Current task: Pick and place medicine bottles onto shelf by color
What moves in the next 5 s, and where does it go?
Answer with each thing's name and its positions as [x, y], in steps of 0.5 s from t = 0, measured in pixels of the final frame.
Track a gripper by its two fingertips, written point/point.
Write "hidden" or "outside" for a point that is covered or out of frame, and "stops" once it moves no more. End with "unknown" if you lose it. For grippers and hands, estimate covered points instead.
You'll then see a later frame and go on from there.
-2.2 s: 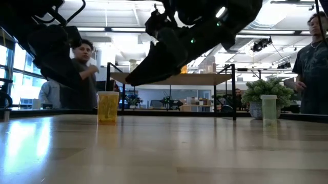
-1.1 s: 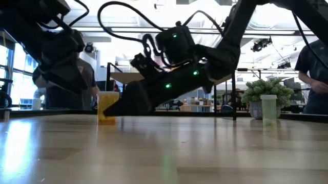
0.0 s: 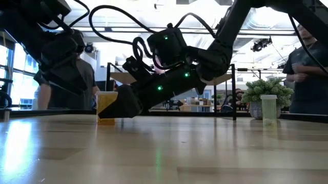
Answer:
orange medicine bottle: [107, 108] [112, 85] [131, 44] [157, 10] [181, 18] [188, 35] [185, 45] [182, 58] [183, 63] stops
robot's right gripper: [102, 114]/[108, 113] [108, 91]/[113, 91] [121, 45]/[124, 46] [156, 8]/[157, 12] [181, 20]/[181, 24] [186, 44]/[190, 48] [177, 53]/[184, 55] [176, 63]/[184, 65] [178, 68]/[187, 70] [178, 69]/[187, 72] [177, 70]/[188, 73]

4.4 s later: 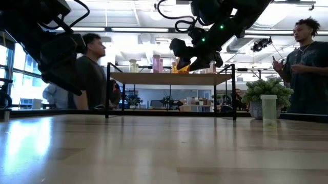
robot's left gripper: [81, 94]/[86, 90] [81, 94]/[86, 90] [81, 94]/[86, 90] [81, 94]/[85, 90] [81, 94]/[86, 90] [81, 94]/[85, 90] [81, 95]/[84, 90] [80, 95]/[84, 90] [81, 95]/[84, 90] [85, 92]/[89, 86] [86, 91]/[90, 84]
robot's right gripper: [178, 69]/[187, 71] [177, 70]/[188, 73] [178, 70]/[189, 72] [179, 70]/[190, 73] [185, 68]/[196, 70] [204, 61]/[212, 65] [250, 62]/[252, 65] [282, 90]/[279, 94] [284, 96]/[279, 102] [278, 108]/[274, 110] [266, 115]/[264, 115]

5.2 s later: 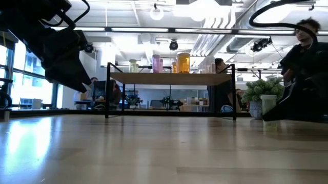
pale green medicine bottle: [269, 111] [269, 111] [233, 86] [197, 62] [174, 50] [173, 59] [173, 59] [173, 59] [173, 58] [173, 58] [161, 51]
robot's left gripper: [86, 91]/[90, 84] [86, 91]/[90, 85] [100, 78]/[102, 70] [124, 50]/[120, 39] [145, 50]/[145, 40] [173, 53]/[176, 43] [177, 55]/[181, 46] [178, 52]/[180, 47] [179, 52]/[180, 48] [178, 52]/[180, 48] [170, 52]/[173, 50]
robot's right gripper: [262, 118]/[261, 116] [265, 120]/[264, 119] [246, 106]/[246, 106] [183, 62]/[184, 64] [171, 57]/[172, 60] [169, 66]/[171, 68] [169, 66]/[171, 68] [169, 66]/[171, 68] [169, 66]/[171, 68] [169, 64]/[173, 70] [191, 56]/[194, 63]

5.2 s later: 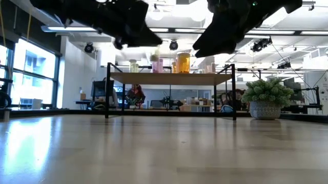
pale green medicine bottle: [155, 47] [129, 53] [129, 60] [131, 63] stops
robot's left gripper: [160, 45]/[163, 44] [123, 51]/[128, 50] [128, 58]/[133, 57] [130, 62]/[135, 60] [130, 62]/[135, 61] [128, 62]/[136, 61] [128, 62]/[137, 60] [128, 59]/[136, 57] [128, 56]/[136, 53] [133, 31]/[140, 29] [118, 11]/[121, 4]
robot's right gripper: [194, 49]/[196, 57] [197, 53]/[199, 60] [197, 52]/[198, 59] [196, 52]/[198, 59] [196, 52]/[198, 59] [196, 52]/[198, 59] [196, 53]/[198, 59] [196, 52]/[198, 59] [196, 52]/[198, 59] [203, 25]/[202, 32] [234, 12]/[234, 19]

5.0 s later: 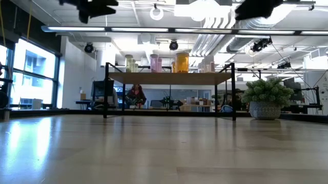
robot's left gripper: [118, 11]/[121, 4] [102, 36]/[101, 28] [96, 40]/[94, 32] [88, 43]/[87, 36] [85, 54]/[85, 50] stops
robot's right gripper: [234, 12]/[234, 19] [249, 46]/[248, 53] [258, 54]/[254, 62] [265, 63]/[263, 69] stops

